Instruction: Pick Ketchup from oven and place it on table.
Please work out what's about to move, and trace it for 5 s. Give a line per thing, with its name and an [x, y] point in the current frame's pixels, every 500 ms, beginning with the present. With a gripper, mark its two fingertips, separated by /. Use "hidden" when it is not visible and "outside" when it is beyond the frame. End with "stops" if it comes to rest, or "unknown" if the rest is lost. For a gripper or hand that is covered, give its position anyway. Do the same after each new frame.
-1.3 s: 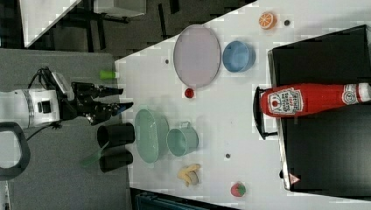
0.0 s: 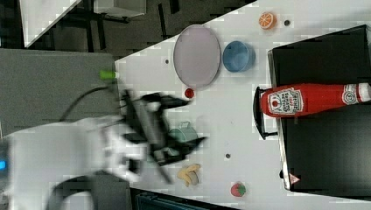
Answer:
red ketchup bottle: [313, 99] [313, 99] [314, 99] [316, 99] [318, 100] [269, 86] [196, 74] [124, 80] [159, 94] [192, 105] [220, 113]
black two-finger robot gripper: [191, 102]/[206, 138] [239, 91]/[252, 131] [277, 82]/[287, 125] [281, 84]/[290, 123] [286, 86]/[292, 120] [240, 75]/[250, 110] [174, 69]/[189, 102] [109, 87]/[130, 106] [146, 99]/[162, 116] [180, 110]/[192, 125] [205, 116]/[219, 132]

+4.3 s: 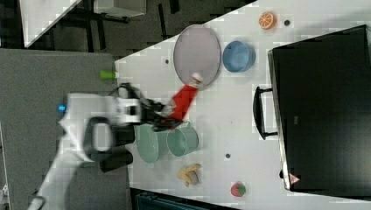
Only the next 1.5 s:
red ketchup bottle: [182, 103] [210, 110] [227, 115] [229, 118]
black two-finger robot gripper: [170, 107]/[183, 122] [196, 114]/[209, 130] [207, 114]/[220, 131] [197, 104]/[209, 123]

